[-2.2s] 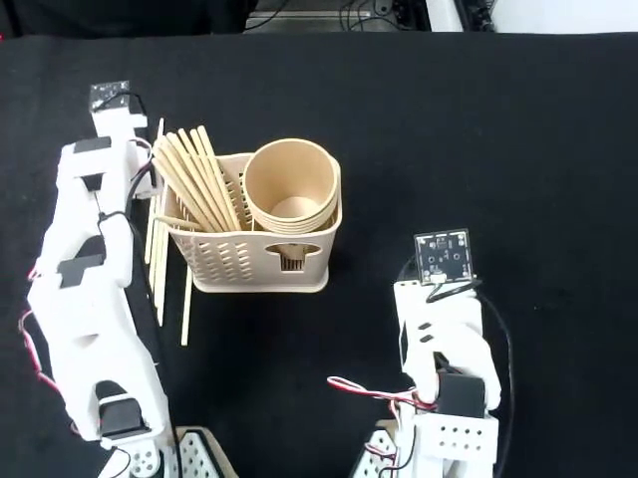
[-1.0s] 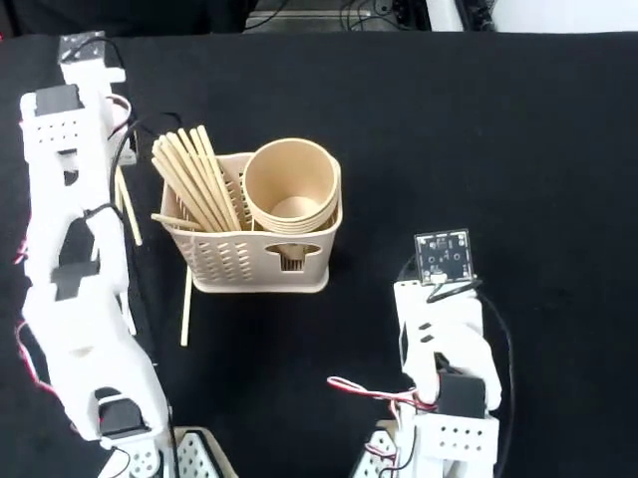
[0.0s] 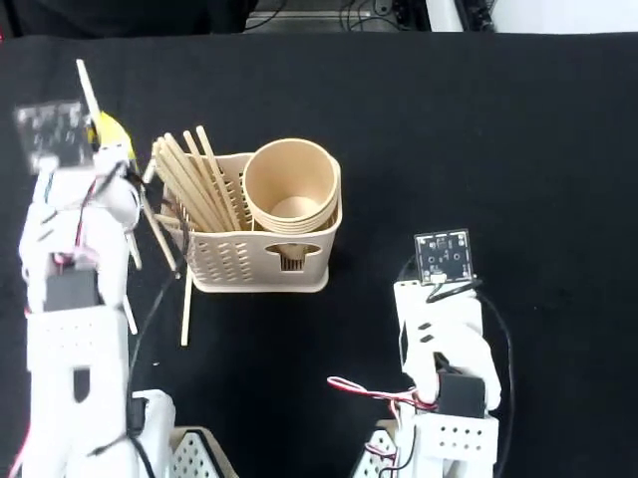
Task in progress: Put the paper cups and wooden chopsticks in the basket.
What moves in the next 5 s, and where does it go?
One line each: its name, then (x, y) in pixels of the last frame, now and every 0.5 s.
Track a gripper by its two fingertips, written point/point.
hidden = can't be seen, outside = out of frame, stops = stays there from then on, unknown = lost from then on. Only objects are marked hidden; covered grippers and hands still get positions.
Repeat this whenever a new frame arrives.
wooden chopstick: (128, 167) (97, 157) (70, 157) (57, 159) (111, 157) (177, 193) (189, 202) stops
wooden chopstick: (125, 162) (99, 158) (81, 151) (65, 154) (134, 170) (186, 192) (194, 197) stops
left gripper: (94, 116)/(104, 112) (60, 116)/(73, 111) (11, 122)/(23, 118) (0, 131)/(6, 127) (73, 137)/(89, 129) (124, 168)/(154, 156) (84, 168)/(118, 157) (49, 172)/(83, 160) (61, 192)/(95, 177) (79, 205)/(112, 190) (91, 209)/(119, 194)

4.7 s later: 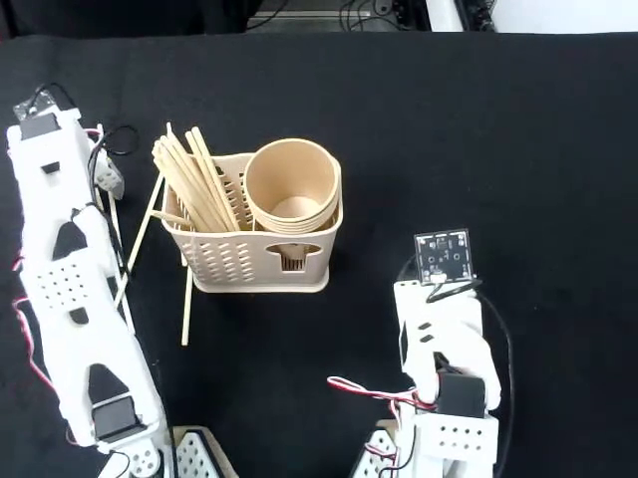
wooden chopstick: (112, 195) (110, 195) (100, 196) (94, 195) (91, 194) (89, 194) (68, 165) (37, 133) (10, 162) hidden hidden
wooden chopstick: (114, 257) (119, 255) (131, 246) (126, 244) (126, 243) (126, 241) (110, 216) (79, 181) (24, 173) (2, 128) (2, 127)
wooden chopstick: (141, 235) (144, 235) (155, 234) (158, 234) (164, 234) (170, 235) stops
left gripper: (86, 209)/(118, 194) (94, 208)/(118, 195) (98, 203)/(108, 196) (92, 202)/(102, 195) (90, 201)/(100, 194) (88, 201)/(98, 194) (66, 170)/(75, 163) (31, 136)/(40, 129) (9, 171)/(11, 164) (0, 174)/(0, 154) outside

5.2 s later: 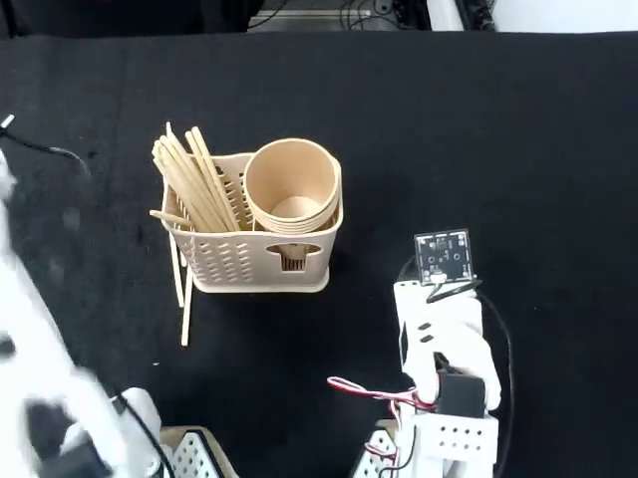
wooden chopstick: (2, 126) (2, 127) (2, 128) (2, 146) (2, 176) (33, 209) (33, 209) (32, 209) (30, 208) (28, 207) hidden
left gripper: outside outside outside outside (0, 234)/(2, 209) (0, 224)/(28, 216) (7, 205)/(39, 199) (18, 207)/(52, 202) (23, 215)/(50, 212) (25, 216)/(38, 213) (24, 192)/(36, 189)

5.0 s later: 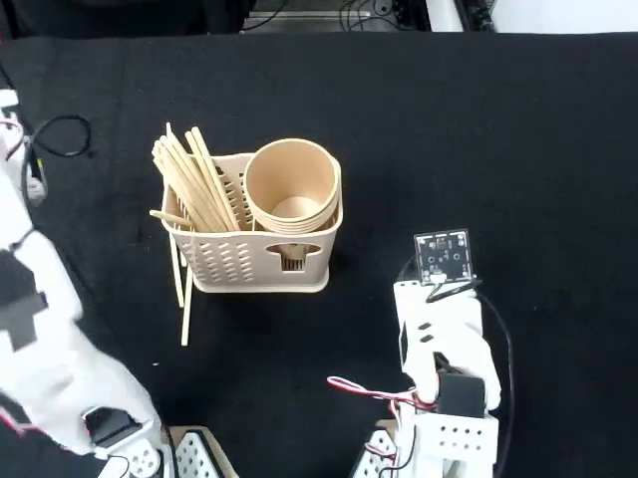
wooden chopstick: hidden hidden (37, 132) (96, 154) (155, 176) (202, 193) stops
wooden chopstick: (172, 235) (172, 235) (172, 235) (172, 235) (172, 235) (172, 235) (172, 235) (172, 235) (155, 239) (129, 249) (97, 268)
wooden chopstick: (176, 194) (176, 194) (176, 194) (176, 194) (176, 194) (176, 194) (176, 194) (176, 194) (155, 200) (137, 206) (130, 209)
left gripper: (24, 192)/(36, 189) (11, 146)/(21, 143) (2, 112)/(14, 108) (14, 126)/(33, 119) (26, 140)/(52, 130) (52, 156)/(85, 145) (118, 178)/(155, 169) (138, 189)/(173, 183) (138, 196)/(159, 192) (114, 195)/(131, 189) (62, 181)/(91, 170)

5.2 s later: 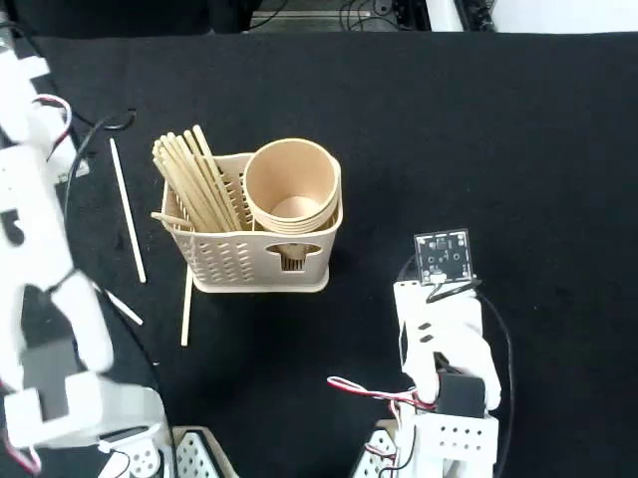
wooden chopstick: (84, 276) (84, 276) (78, 279) (50, 293) (37, 161) (115, 130) (190, 190) (217, 232) stops
left gripper: (42, 175)/(76, 162) (48, 234)/(81, 216) (50, 281)/(78, 261) (34, 281)/(44, 274) (6, 128)/(11, 121) (96, 113)/(107, 106) (136, 144)/(169, 133) (88, 155)/(127, 142) (91, 184)/(125, 174) (119, 203)/(139, 197) (121, 200)/(133, 195)

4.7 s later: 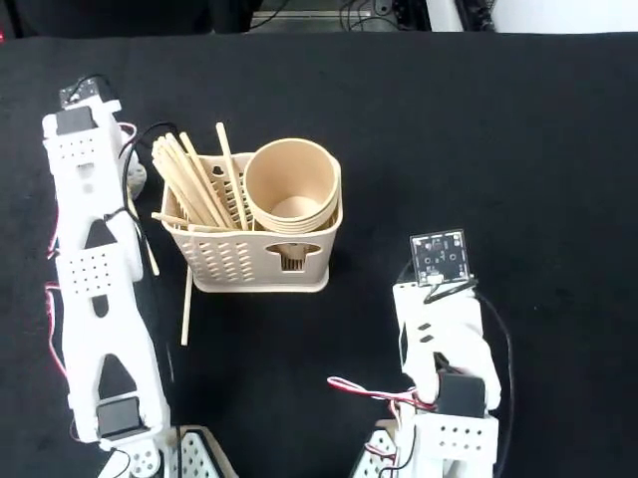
wooden chopstick: (189, 202) (190, 205) (191, 208) stops
wooden chopstick: (133, 206) (129, 205) (126, 203) (66, 177) (30, 176) (68, 179) (132, 174) (182, 210) (191, 219) stops
left gripper: (124, 201)/(136, 197) (119, 198)/(131, 193) (115, 196)/(126, 189) (43, 168)/(52, 161) (0, 167)/(5, 161) (45, 173)/(52, 166) (119, 170)/(137, 161) (103, 185)/(141, 176) (77, 176)/(114, 160) (60, 189)/(96, 176) (45, 212)/(80, 201)
right gripper: (417, 270)/(429, 269) (417, 270)/(429, 269) (417, 270)/(429, 269) (417, 270)/(429, 269) (417, 270)/(429, 269) (417, 270)/(429, 269) (417, 270)/(429, 269) (417, 270)/(429, 269) (416, 269)/(428, 268) (430, 239)/(445, 238) (437, 187)/(461, 184)

